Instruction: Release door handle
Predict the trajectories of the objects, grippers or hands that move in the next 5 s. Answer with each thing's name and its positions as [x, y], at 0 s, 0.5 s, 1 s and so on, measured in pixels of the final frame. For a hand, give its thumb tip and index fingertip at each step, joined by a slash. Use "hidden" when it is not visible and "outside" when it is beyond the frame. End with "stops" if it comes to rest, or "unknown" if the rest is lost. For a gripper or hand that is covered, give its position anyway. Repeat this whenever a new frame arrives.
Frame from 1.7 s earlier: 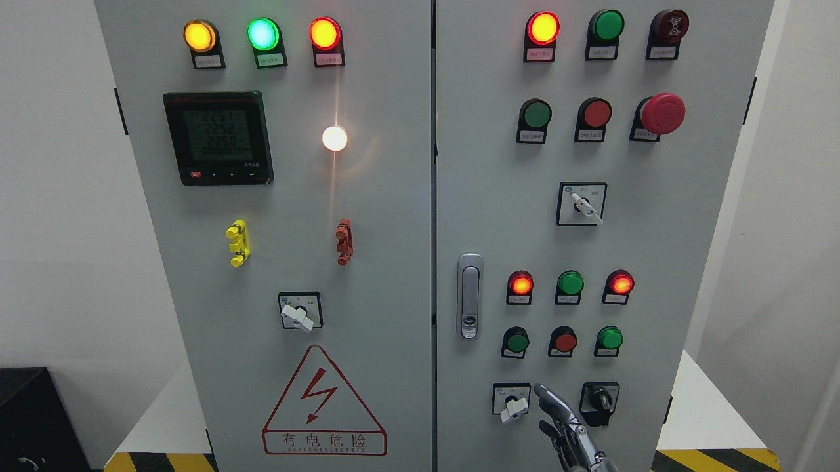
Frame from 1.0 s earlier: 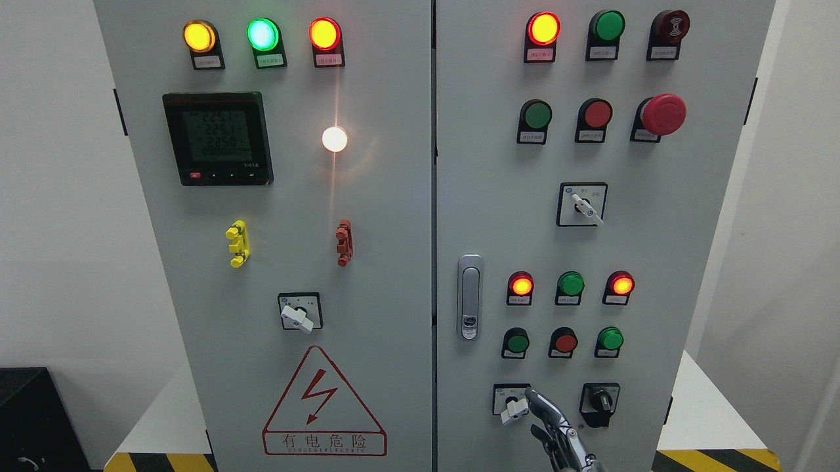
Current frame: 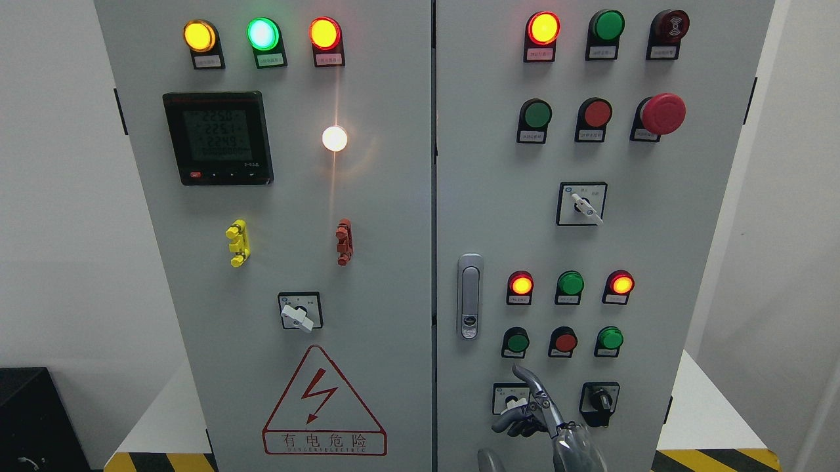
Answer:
robot hand: [483, 452]/[514, 368] [472, 436]/[509, 353] [462, 426]/[499, 344] [454, 418]/[487, 339] [446, 410]/[475, 333] [443, 407]/[473, 331] [440, 403]/[470, 328] [437, 399]/[468, 326] stops

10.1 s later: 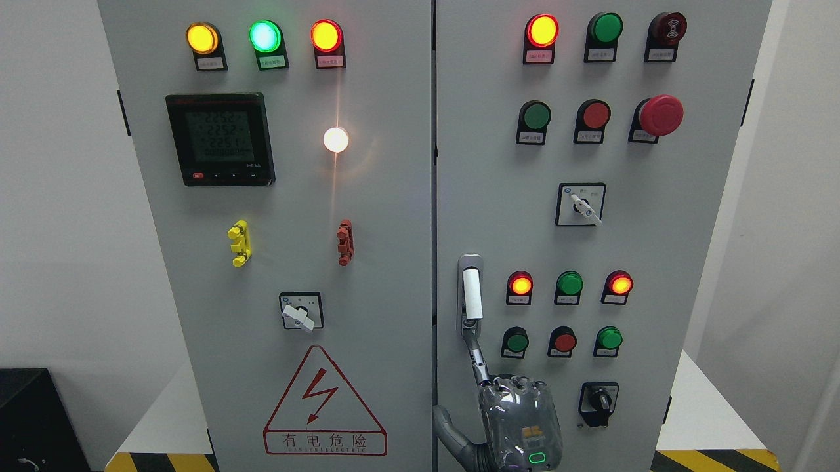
robot hand: [437, 406]/[469, 330] [438, 406]/[469, 330] [438, 406]/[469, 330] [438, 404]/[469, 330] [437, 402]/[469, 329] [439, 397]/[468, 331] [440, 393]/[467, 334] [441, 393]/[467, 348] [449, 400]/[474, 365] [455, 420]/[486, 406] [453, 432]/[494, 427]

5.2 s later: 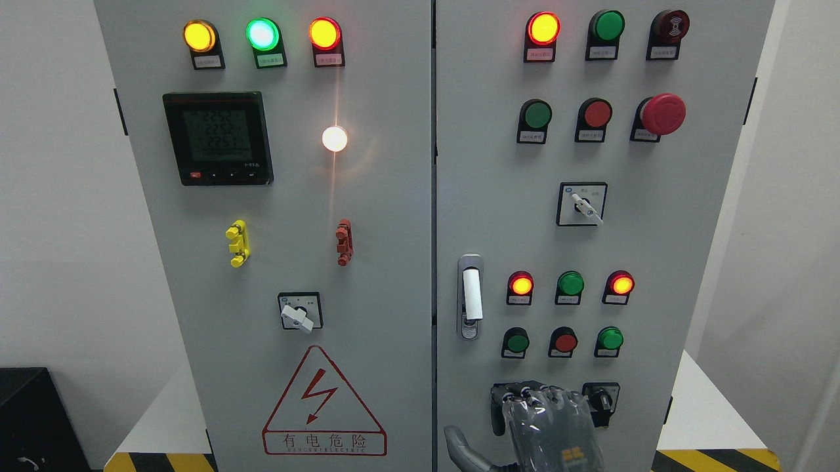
robot hand: [450, 427]/[499, 433] [454, 402]/[504, 415] [456, 374]/[507, 390] [451, 354]/[501, 371] [446, 337]/[496, 356] [447, 327]/[496, 348] [453, 320]/[498, 343] [455, 314]/[500, 340] [456, 313]/[500, 339] stops

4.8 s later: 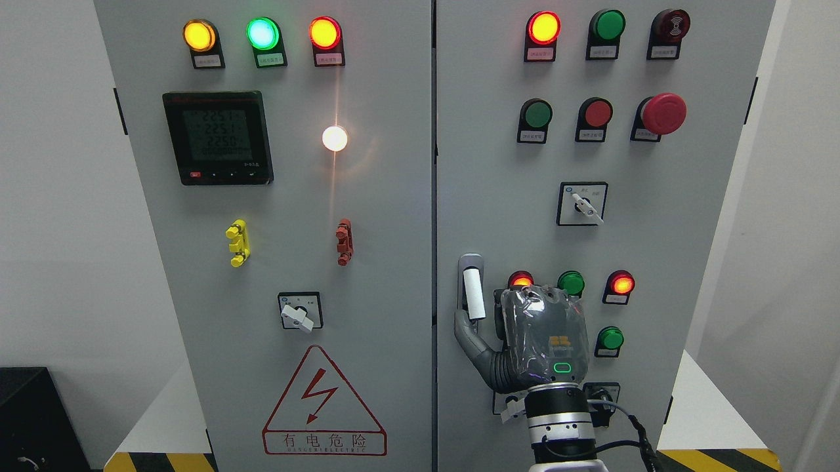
robot hand: [459, 311]/[501, 338] [463, 311]/[504, 340] [465, 311]/[505, 341] [468, 311]/[508, 344] [472, 311]/[511, 344] [476, 311]/[515, 343] [480, 311]/[518, 343] [482, 311]/[521, 341] [488, 308]/[525, 338] [491, 306]/[528, 336] [493, 303]/[529, 333]

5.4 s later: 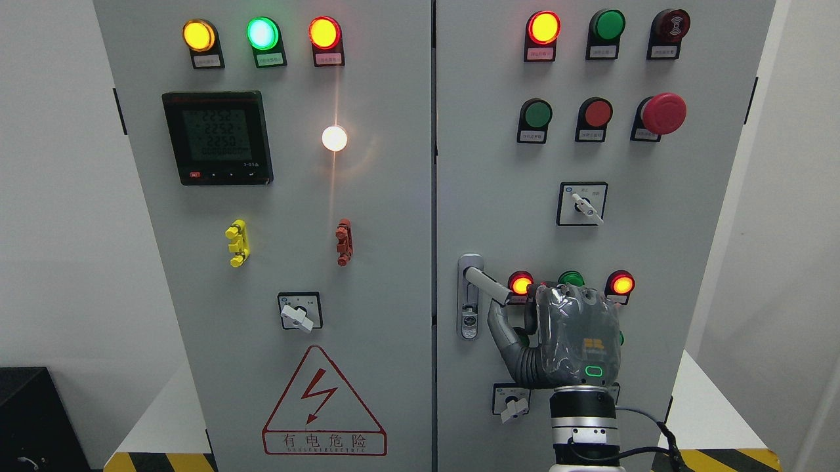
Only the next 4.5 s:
robot hand: [495, 302]/[530, 332] [496, 299]/[532, 329] [498, 297]/[535, 327] [500, 296]/[535, 326] [500, 296]/[535, 326] [500, 295]/[534, 325] [499, 299]/[533, 329] [497, 305]/[530, 336] [493, 334]/[524, 342] [514, 365]/[537, 335]

